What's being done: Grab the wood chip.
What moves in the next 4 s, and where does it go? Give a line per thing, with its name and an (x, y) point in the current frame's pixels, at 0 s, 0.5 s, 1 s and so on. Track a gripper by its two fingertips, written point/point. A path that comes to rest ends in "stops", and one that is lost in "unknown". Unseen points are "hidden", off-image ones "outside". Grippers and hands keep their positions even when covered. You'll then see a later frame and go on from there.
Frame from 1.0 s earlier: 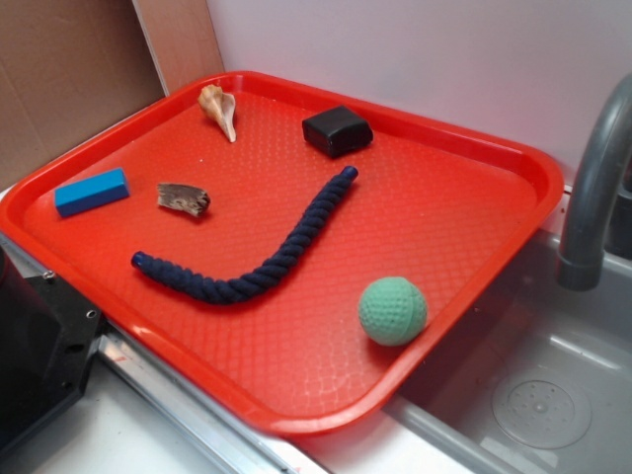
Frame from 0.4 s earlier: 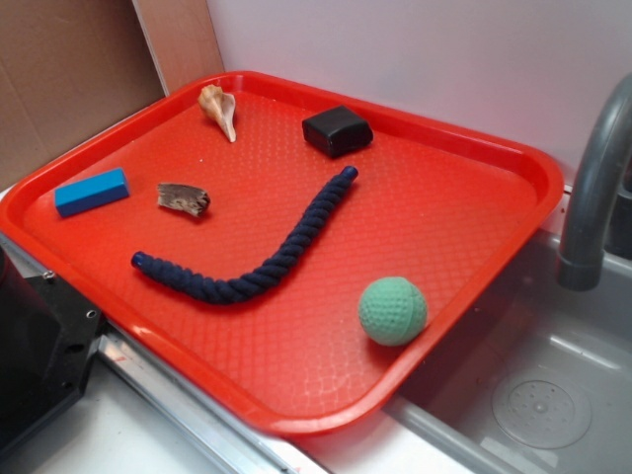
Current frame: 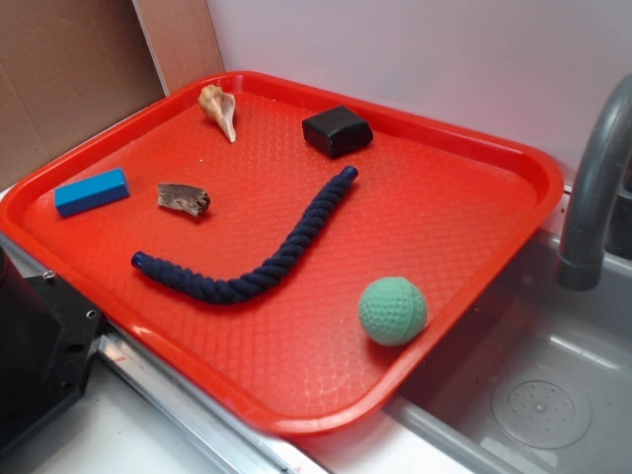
brown wood chip: (184, 199) (184, 199) (184, 199) (184, 199) (184, 199) (184, 199) (189, 194) (197, 173) (183, 135)
black robot gripper: outside outside (94, 40)/(158, 0) (61, 68)/(141, 20) (98, 128)/(169, 82) (136, 188)/(197, 145) (166, 215)/(213, 177) (179, 197)/(212, 170) (168, 164)/(197, 133)

